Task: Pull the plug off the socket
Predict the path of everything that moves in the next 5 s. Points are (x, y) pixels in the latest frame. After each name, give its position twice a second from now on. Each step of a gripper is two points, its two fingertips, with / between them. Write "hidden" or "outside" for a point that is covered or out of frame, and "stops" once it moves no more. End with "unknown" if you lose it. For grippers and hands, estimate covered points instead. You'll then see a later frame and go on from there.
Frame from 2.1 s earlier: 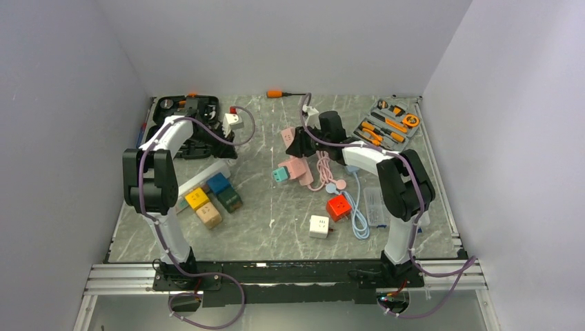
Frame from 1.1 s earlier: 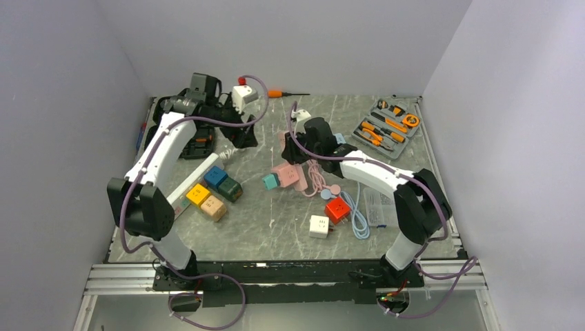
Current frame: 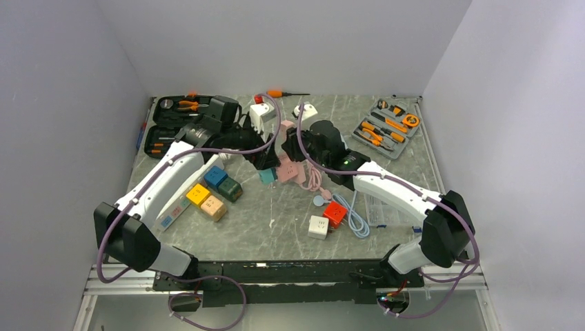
pink power strip: (293, 152) (293, 152) (294, 152) (294, 153) (293, 151) (290, 148) (287, 145) (298, 151) (308, 159) (299, 159) (298, 158)
pink cube socket: (284, 168) (284, 169) (285, 169) (285, 169) (284, 168) (280, 164) (277, 160) (272, 154) (268, 153) (266, 169) (270, 186)
teal plug: (267, 176) (266, 176) (265, 176) (264, 176) (263, 175) (259, 172) (256, 169) hidden hidden hidden (251, 192)
robot's left gripper: (266, 147)/(280, 163) (275, 150)/(290, 164) (276, 162)/(291, 175) (277, 167)/(287, 176) (277, 167)/(286, 176) (274, 166)/(283, 174) (270, 159)/(280, 169) (262, 153)/(271, 162) (263, 152)/(269, 163) (259, 169)/(267, 179) (263, 187)/(271, 196)
robot's right gripper: (283, 145)/(289, 142) (281, 145)/(288, 142) (281, 145)/(288, 142) (281, 145)/(288, 141) (276, 145)/(292, 138) (278, 145)/(285, 142) (280, 139)/(287, 137) (293, 139)/(300, 137) (296, 149)/(302, 146) (287, 158)/(297, 154) (293, 153)/(315, 149)

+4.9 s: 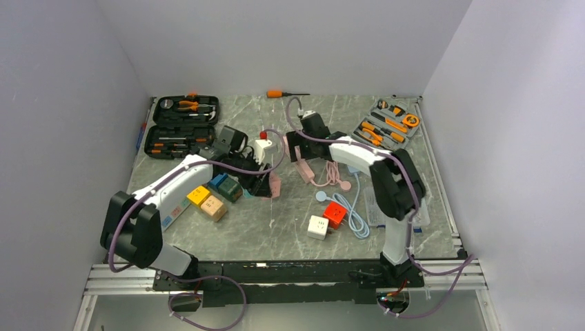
pink power strip: (298, 158) (298, 158) (298, 158) (298, 158) (295, 154) (291, 150) (286, 155) (289, 156) (292, 158) (295, 159) (299, 160)
teal plug: (250, 192) (255, 194) (259, 200) stops
robot's left gripper: (263, 186)/(271, 195) (263, 189)/(275, 195) (264, 180)/(280, 189) (232, 134)/(250, 148) (209, 155)/(229, 173) (208, 161)/(227, 177) stops
robot's right gripper: (292, 157)/(313, 152) (302, 155)/(325, 153) (301, 167)/(324, 164) (293, 180)/(312, 175) (309, 186)/(316, 185) (322, 171)/(324, 172) (339, 171)/(343, 172) (315, 154)/(323, 156) (343, 162)/(349, 164) (351, 168)/(356, 171) (360, 209)/(360, 209)

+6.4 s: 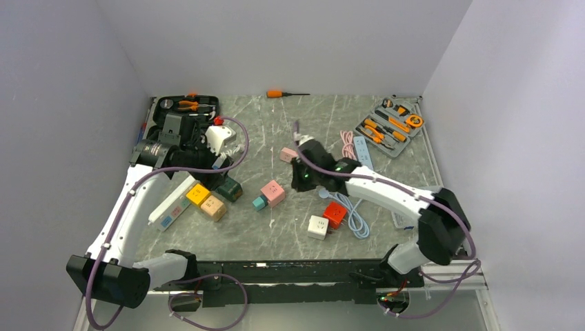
pink cube socket: (272, 193) (272, 193) (272, 193) (272, 193) (272, 193) (272, 193) (272, 193) (273, 193) (275, 194) (277, 189) (280, 180)
teal plug: (260, 203) (260, 203) (260, 203) (260, 203) (260, 203) (260, 203) (260, 203) (260, 203) (259, 201) (260, 194) (262, 184)
red cube adapter: (335, 214) (351, 213) (367, 211) stops
white cube adapter: (318, 228) (320, 230) (322, 231) (324, 231) (327, 230) (346, 221) stops
light blue coiled cable: (355, 214) (369, 214) (383, 215) (383, 215) (383, 215) (383, 215) (383, 215) (383, 215) hidden hidden (383, 215)
robot's left gripper: (206, 164)/(224, 182) (204, 163)/(223, 182) (204, 163)/(223, 182) (204, 163)/(223, 181) (203, 160)/(223, 179) (205, 162)/(224, 181) (212, 173)/(229, 191) (211, 170)/(229, 189) (212, 173)/(229, 193) (236, 171)/(248, 195) (254, 177)/(263, 201)
robot's right gripper: (293, 185)/(294, 185) (310, 215)/(310, 215) (347, 206)/(348, 206) (302, 207)/(303, 206) (298, 234)/(298, 233) (327, 223)/(328, 223) (279, 178)/(302, 171) (263, 191)/(285, 179) (261, 189)/(277, 181) (271, 182)/(286, 178) (266, 172)/(280, 169)

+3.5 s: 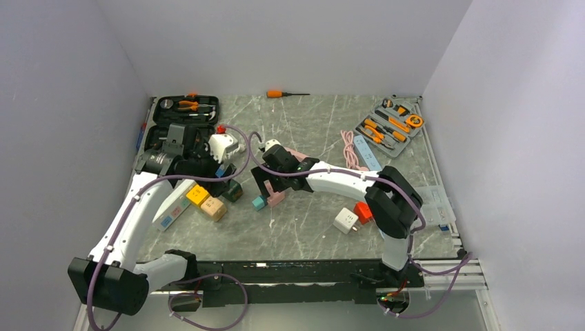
pink cube socket: (273, 193) (275, 194) (277, 189) (280, 180) (279, 183) (279, 185) (274, 179) (269, 159) (271, 156) stops
teal plug: (260, 203) (259, 201) (260, 194) (262, 184) hidden hidden hidden hidden hidden hidden hidden
robot's left gripper: (211, 170)/(229, 189) (212, 173)/(229, 193) (235, 170)/(247, 195) (254, 177)/(263, 201) (262, 184)/(265, 193) (262, 187)/(265, 193) (256, 180)/(258, 188) (252, 162)/(255, 171) (254, 161)/(257, 170) stops
robot's right gripper: (263, 191)/(285, 180) (261, 189)/(277, 181) (271, 183)/(285, 179) (266, 171)/(280, 169) (265, 174)/(278, 172) (269, 175)/(287, 171) (290, 161)/(307, 163) (285, 155)/(290, 156) (285, 158)/(285, 160) (271, 152)/(269, 155) (267, 156)/(265, 159)

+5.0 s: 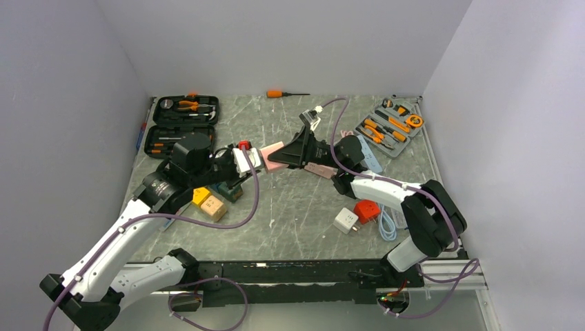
pink cube socket: (274, 156) (289, 161) (311, 165) (325, 196) (338, 194) (338, 193) (339, 192) (340, 187) stops
robot's left gripper: (257, 161)/(260, 169) (254, 164)/(256, 172) (254, 171)/(256, 179) (262, 180)/(263, 189) (265, 186)/(266, 194) (286, 186)/(286, 194) (300, 206)/(300, 213) (324, 213)/(324, 219) (327, 208)/(328, 231) (285, 142)/(295, 167) (178, 163)/(202, 179)
robot's right gripper: (268, 156)/(265, 159) (294, 151)/(292, 155) (304, 163)/(312, 166) (317, 195)/(333, 197) (326, 192)/(350, 195) (351, 135)/(376, 147) (359, 157)/(384, 171) (363, 158)/(387, 172) (363, 158)/(388, 172) (356, 153)/(381, 166) (302, 155)/(330, 156)

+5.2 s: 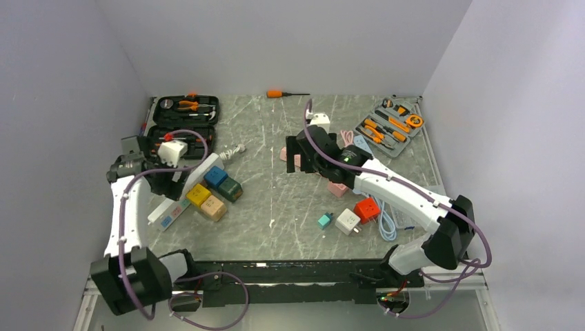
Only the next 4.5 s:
long white power strip: (186, 191) (186, 191) (196, 190) (216, 189) (233, 191) (239, 194) (239, 193) (240, 191) (239, 187) (239, 186)
yellow cube adapter: (197, 195) (198, 195) (209, 193) (229, 195) (245, 199) (251, 201) stops
tan cube adapter: (213, 208) (213, 208) (224, 206) (243, 208) (258, 214) (264, 216) stops
blue cube adapter: (216, 177) (216, 177) (226, 176) (247, 179) (265, 184) (271, 186) (271, 186) (271, 186) (270, 185) hidden
dark green cube adapter: (229, 190) (229, 190) (240, 188) (259, 191) (276, 198) (282, 200) (282, 201) (282, 201) hidden hidden
robot's left gripper: (155, 183)/(181, 194) (158, 200)/(181, 210) (179, 201)/(186, 204) (206, 198)/(212, 203) (223, 200)/(228, 206) (222, 192)/(235, 207) (217, 201)/(230, 218) (218, 209)/(223, 215) (221, 194)/(226, 199) (220, 199)/(226, 205)
robot's right gripper: (290, 161)/(319, 159) (295, 169)/(323, 166) (303, 174)/(331, 172) (312, 182)/(339, 180) (315, 186)/(343, 184) (299, 187)/(326, 182) (284, 193)/(309, 183) (275, 194)/(300, 183) (260, 198)/(282, 184) (245, 207)/(263, 191)

